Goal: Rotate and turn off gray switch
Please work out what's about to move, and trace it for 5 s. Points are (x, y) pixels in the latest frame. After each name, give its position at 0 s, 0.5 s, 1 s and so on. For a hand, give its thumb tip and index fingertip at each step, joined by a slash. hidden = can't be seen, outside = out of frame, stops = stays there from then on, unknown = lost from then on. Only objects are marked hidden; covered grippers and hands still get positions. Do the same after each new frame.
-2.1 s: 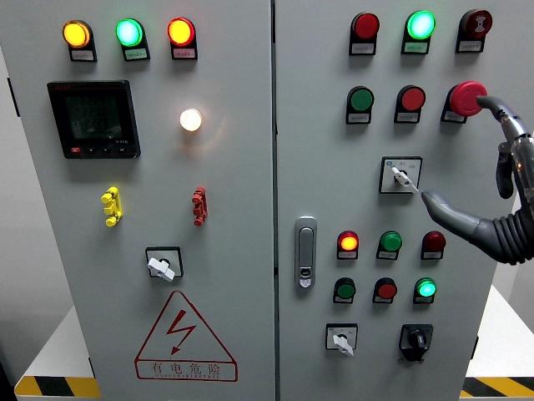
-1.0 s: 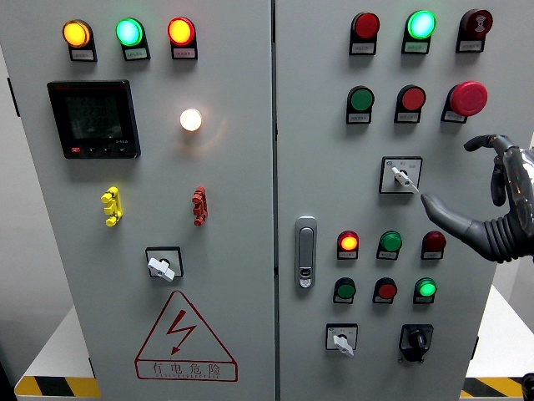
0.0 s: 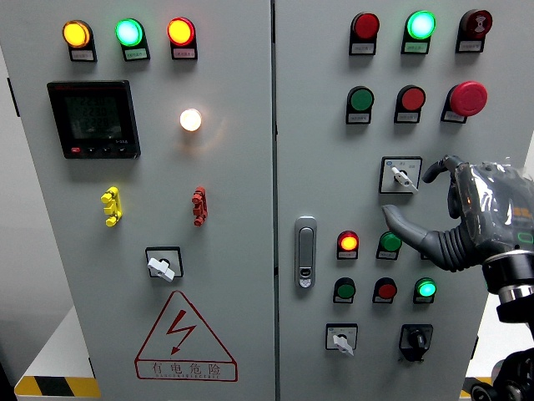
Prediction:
gray robot hand: (384, 207)/(425, 180) (382, 206)/(422, 182) (379, 209)/(420, 185) (374, 210)/(415, 187) (373, 208)/(415, 186) (373, 203)/(414, 184) (379, 196)/(414, 184) (388, 187)/(414, 184) (388, 185)/(414, 184) (376, 194)/(413, 184) (380, 190)/(413, 185)

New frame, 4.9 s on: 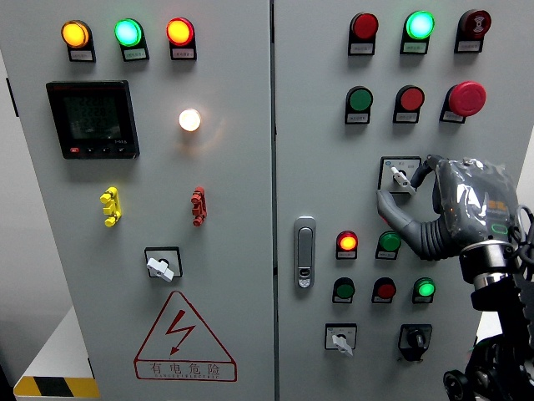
gray robot hand: (380, 190)/(413, 185) (384, 187)/(413, 185) (390, 181)/(413, 184) (391, 179)/(411, 184) (392, 177)/(410, 184) (393, 175)/(409, 183) stops

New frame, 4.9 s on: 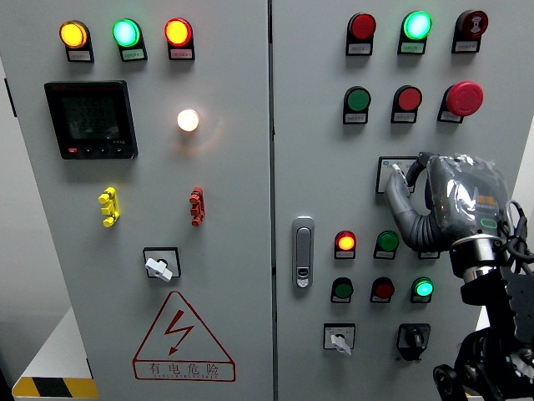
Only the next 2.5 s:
gray robot hand: (395, 173)/(409, 185) (397, 171)/(410, 189) (403, 168)/(410, 187) (423, 182)/(428, 176) (439, 208)/(460, 159) (437, 236)/(489, 149)

